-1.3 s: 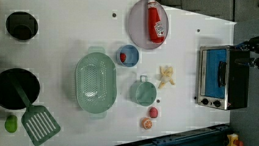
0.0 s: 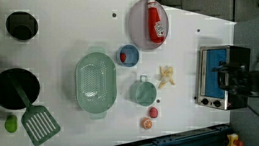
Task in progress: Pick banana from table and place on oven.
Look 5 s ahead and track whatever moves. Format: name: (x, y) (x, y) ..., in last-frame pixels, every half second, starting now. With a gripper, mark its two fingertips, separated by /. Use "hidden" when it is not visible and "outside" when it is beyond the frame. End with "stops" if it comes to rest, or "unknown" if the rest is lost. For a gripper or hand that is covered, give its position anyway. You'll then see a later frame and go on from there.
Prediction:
peeled toy banana: (167, 77) (167, 77) (167, 77) (167, 75) (168, 72) (192, 70) (227, 67) (254, 66) (255, 72) (250, 78) (245, 81)
robot gripper: (212, 70)/(220, 86) (192, 73)/(200, 87) (172, 75)/(181, 88) (161, 76)/(169, 86) (164, 74)/(169, 80) (189, 71)/(191, 76) (224, 68)/(225, 73) (253, 66)/(252, 72) (253, 71)/(254, 76) (249, 77)/(252, 83) (250, 77)/(256, 88)

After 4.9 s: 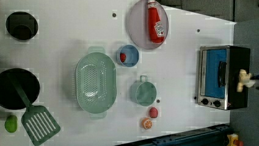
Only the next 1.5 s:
robot gripper: (250, 78)/(255, 88) (250, 71)/(258, 89) outside outside

